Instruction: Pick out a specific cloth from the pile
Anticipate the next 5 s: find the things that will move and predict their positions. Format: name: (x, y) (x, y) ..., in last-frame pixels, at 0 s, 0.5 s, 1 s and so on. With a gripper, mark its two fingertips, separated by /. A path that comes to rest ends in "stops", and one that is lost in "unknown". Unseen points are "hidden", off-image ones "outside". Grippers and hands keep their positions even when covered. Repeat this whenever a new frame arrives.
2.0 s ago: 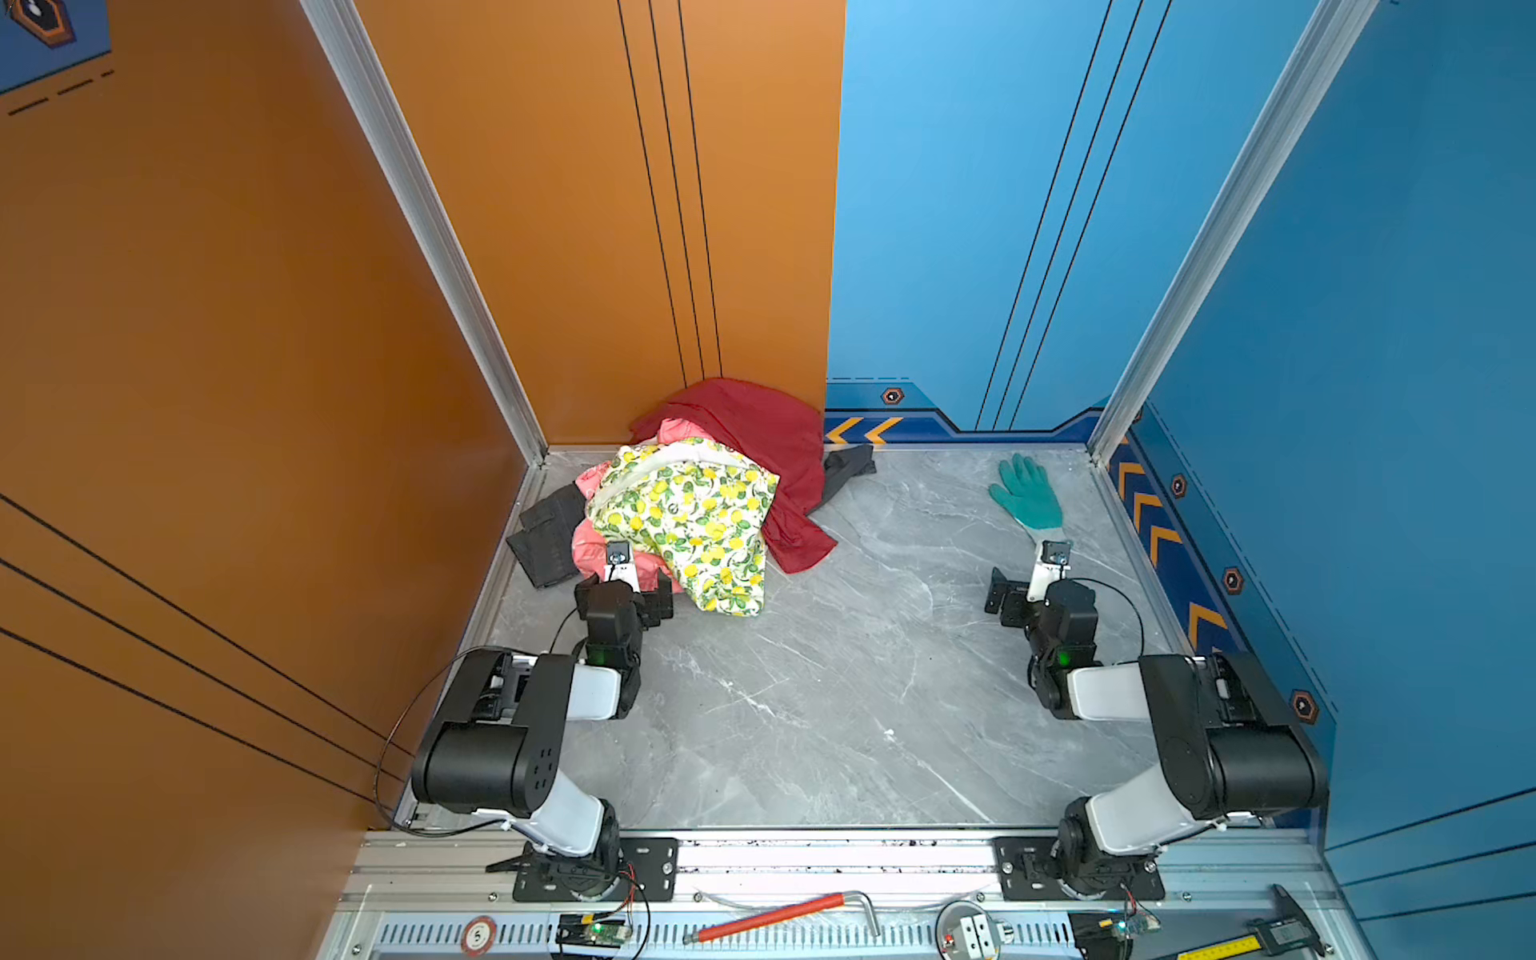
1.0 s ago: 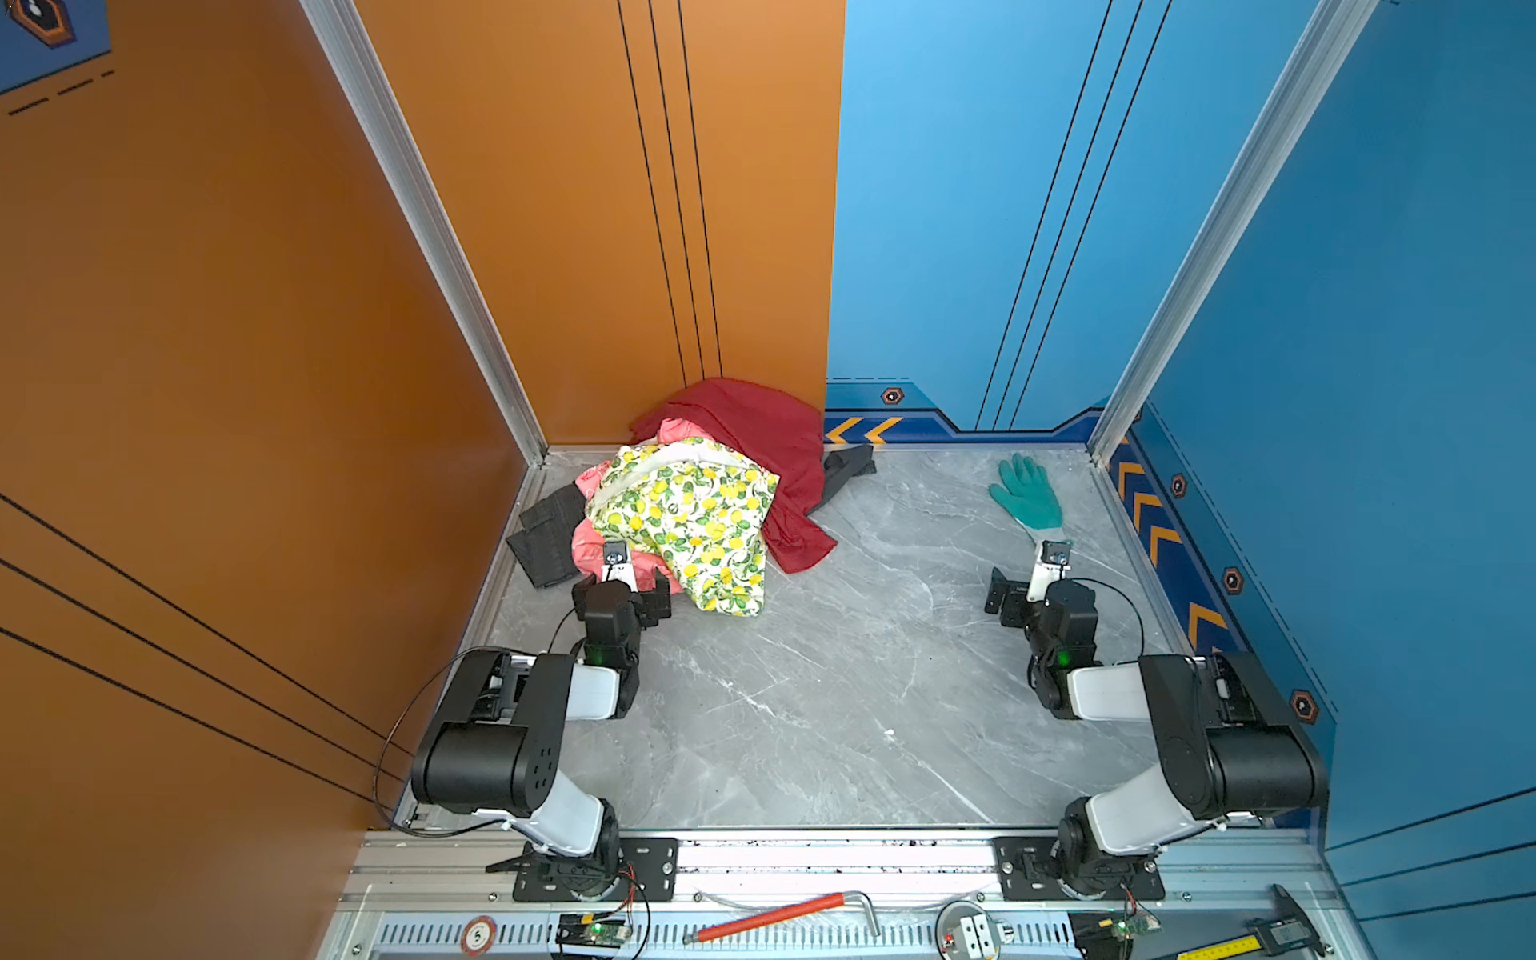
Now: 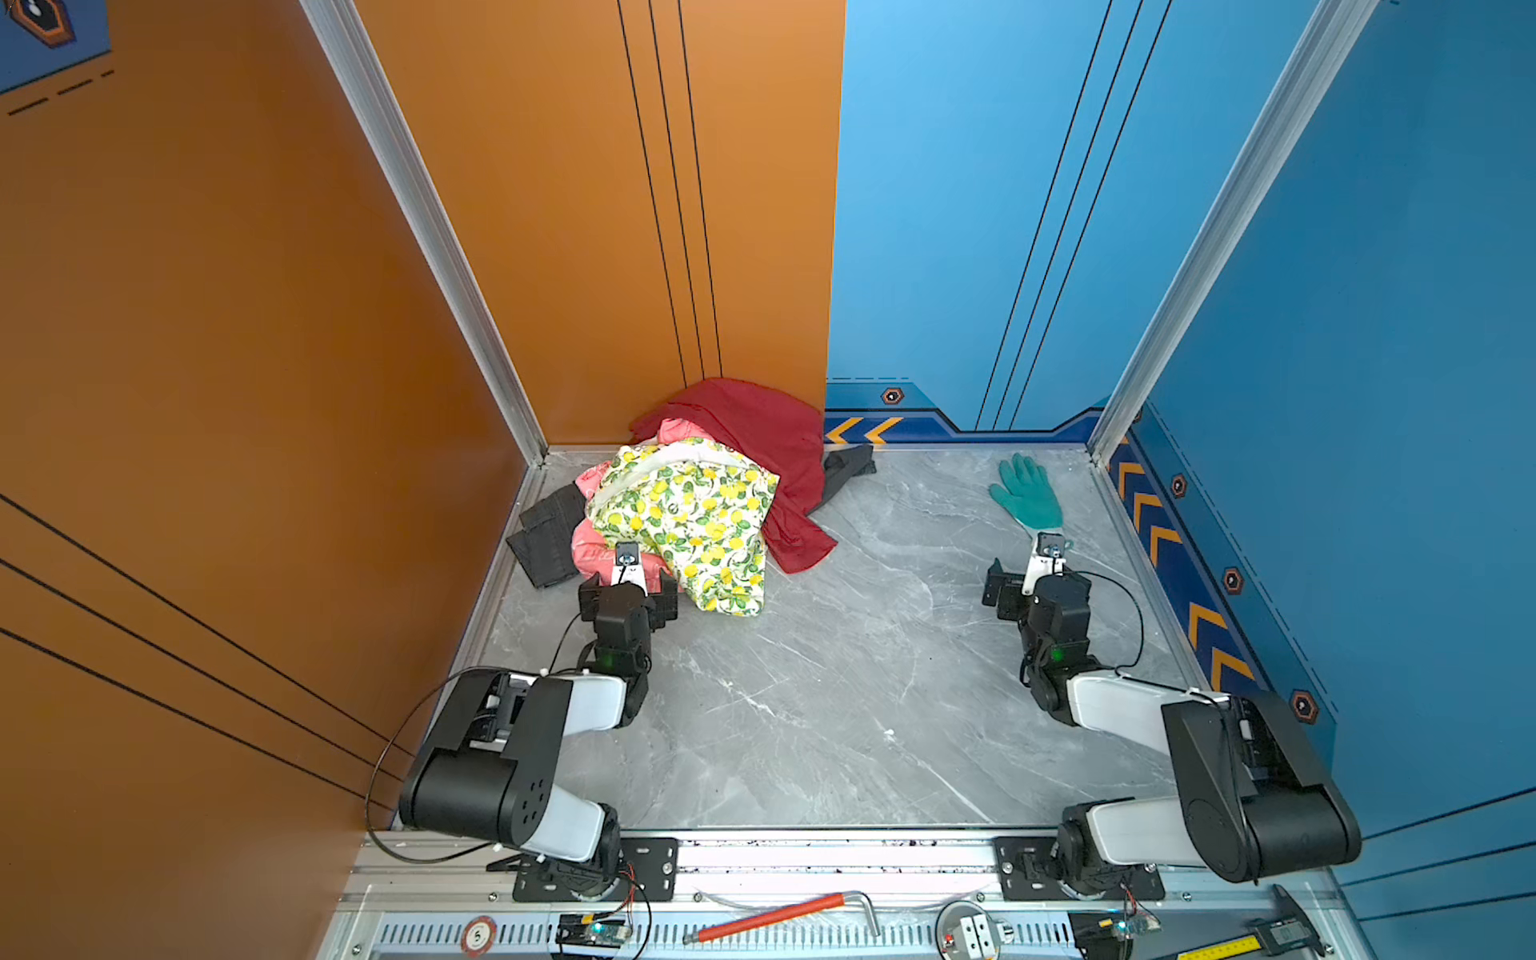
pink patterned cloth: (641, 509) (641, 509) (641, 509) (641, 509) (641, 509) (639, 507) (623, 482) (618, 436) (620, 408) (640, 408) (652, 432)
lemon print cloth: (691, 516) (691, 516) (691, 516) (691, 516) (691, 516) (695, 510) (702, 507) (700, 531) (703, 555) (699, 566) (698, 574)
left gripper: (590, 576)/(670, 571) (580, 534)/(661, 529) (576, 531)/(628, 556) (595, 544)/(636, 571) (604, 546)/(632, 568) (586, 498)/(608, 514) (548, 420)/(569, 425) (522, 334)/(541, 341) (508, 263)/(528, 270) (577, 277)/(596, 282) (610, 363)/(634, 371)
right gripper: (994, 559)/(1068, 566) (987, 544)/(1064, 552) (884, 588)/(946, 569) (849, 617)/(907, 590) (847, 617)/(905, 590) (849, 615)/(905, 588) (838, 597)/(893, 573) (812, 580)/(866, 556) (770, 561)/(821, 535) (698, 508)/(747, 488) (669, 483)/(709, 465)

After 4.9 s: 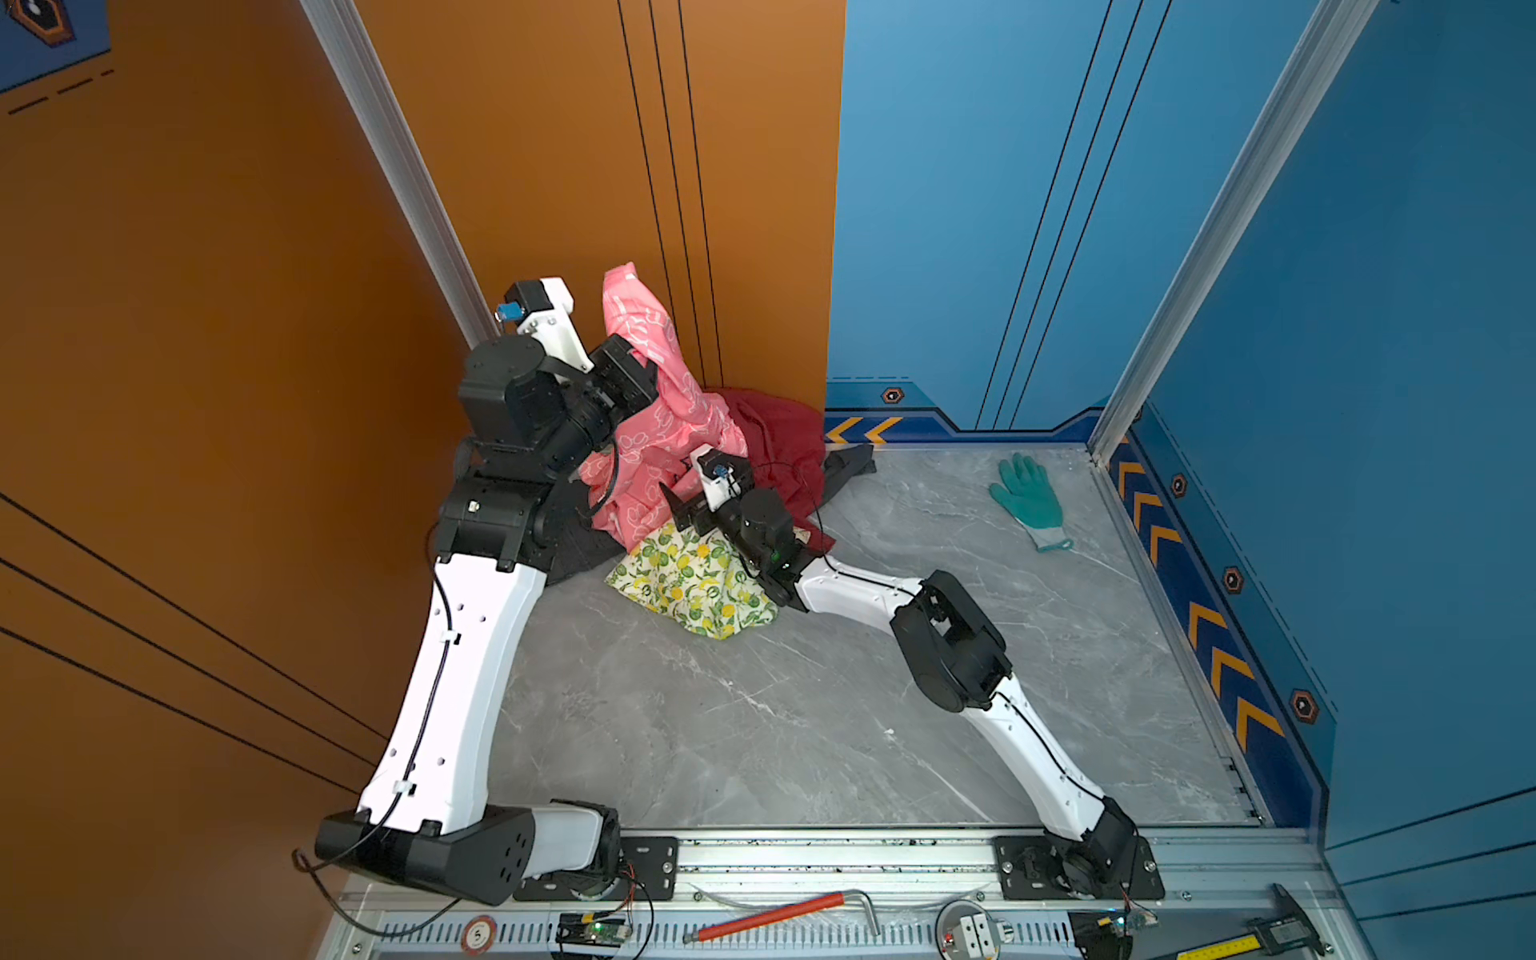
pink patterned cloth: (653, 422) (650, 458) (648, 467) (668, 468) (683, 466) (697, 461) (697, 450) (682, 422) (685, 423) (683, 422) (703, 391)
lemon print cloth: (698, 574) (698, 574) (710, 589) (719, 597) stops
left gripper: (610, 336)/(634, 343) (612, 437)/(636, 446) (605, 450)/(634, 458) (632, 474)/(663, 479) (669, 486)/(694, 498) (679, 455)/(700, 466) (658, 396)/(677, 403) (619, 299)/(638, 308) (643, 317)/(664, 328) (644, 370)/(670, 379) (650, 442)/(686, 439)
right gripper: (660, 487)/(708, 470) (694, 473)/(713, 451) (694, 439)/(711, 426) (694, 414)/(713, 398) (700, 411)/(717, 392) (713, 419)/(731, 403) (719, 446)/(749, 430) (720, 504)/(771, 481) (717, 451)/(755, 435) (728, 406)/(748, 393) (756, 353)/(771, 338)

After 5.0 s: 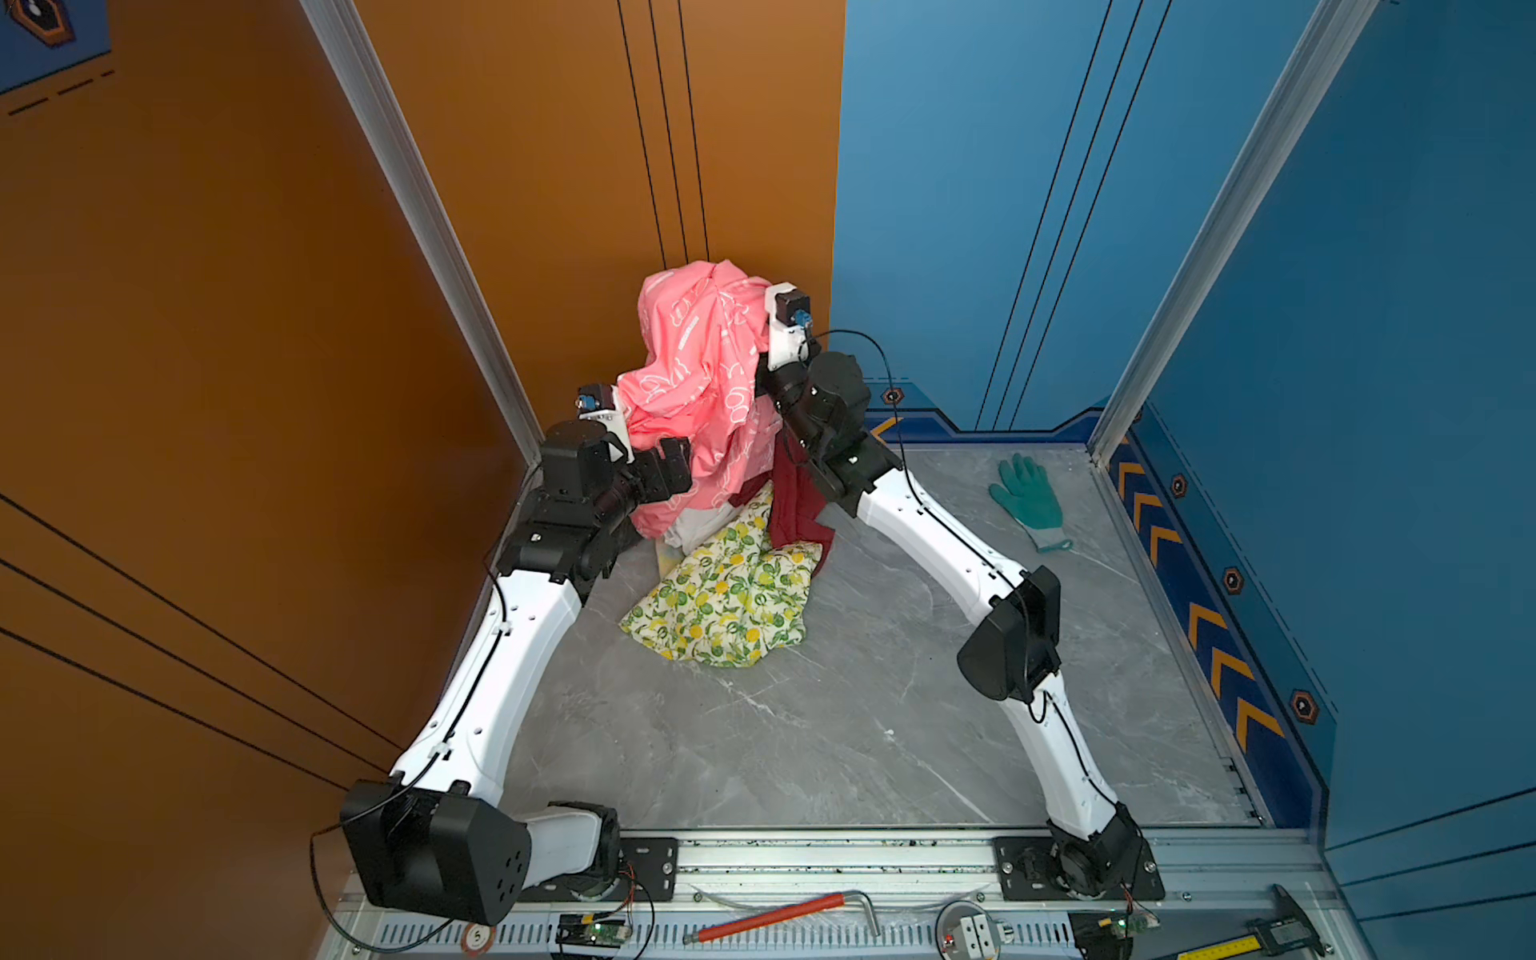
pink patterned cloth: (703, 391) (848, 320) (1001, 413) (990, 521) (1005, 595) (992, 645) (979, 660) (989, 660) (996, 661) (996, 661) (984, 657)
left gripper: (650, 442)/(686, 439) (675, 461)/(718, 455) (732, 475)/(770, 472) (754, 489)/(791, 493) (756, 490)/(794, 497) (781, 503)/(819, 512) (854, 538)/(893, 557) (926, 578)/(958, 595) (944, 605)/(970, 622) (895, 600)/(926, 612) (744, 547)/(799, 545)
right gripper: (756, 353)/(770, 338) (917, 301)/(934, 287) (1059, 391)/(1076, 377) (1038, 486)/(1055, 476) (1044, 564)/(1060, 554) (1013, 616)/(1029, 602) (994, 636)/(1013, 617) (1003, 626)/(1039, 602) (1036, 568)/(1089, 562) (1050, 540)/(1114, 547) (1034, 557)/(1102, 571)

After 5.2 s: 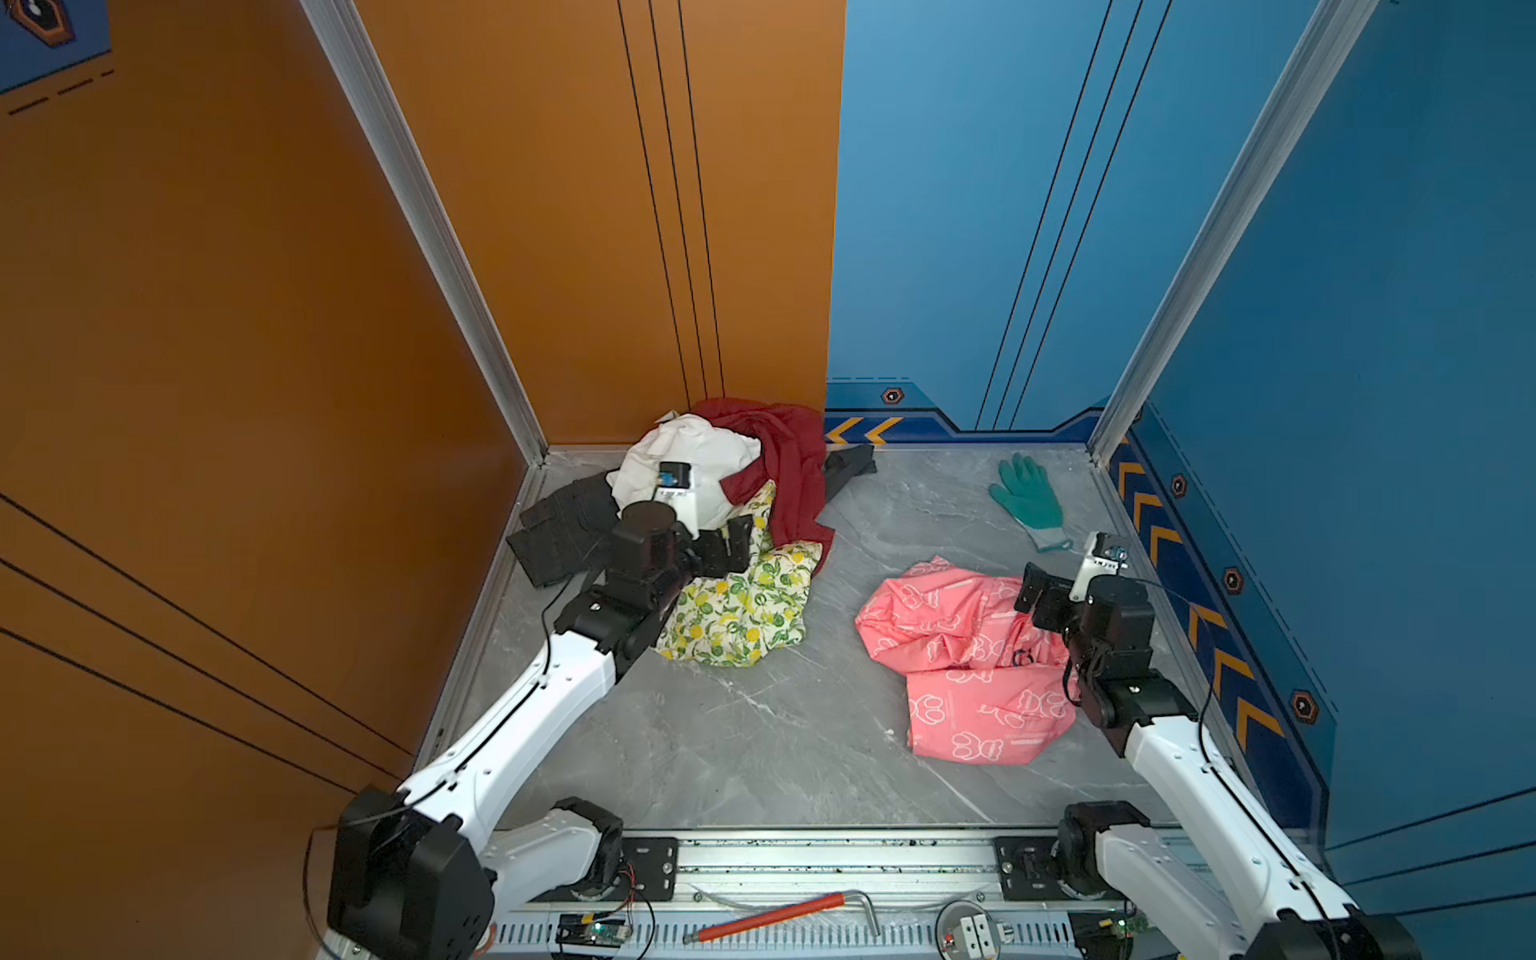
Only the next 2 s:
left gripper: (684, 526)/(749, 518) (583, 576)/(662, 574) stops

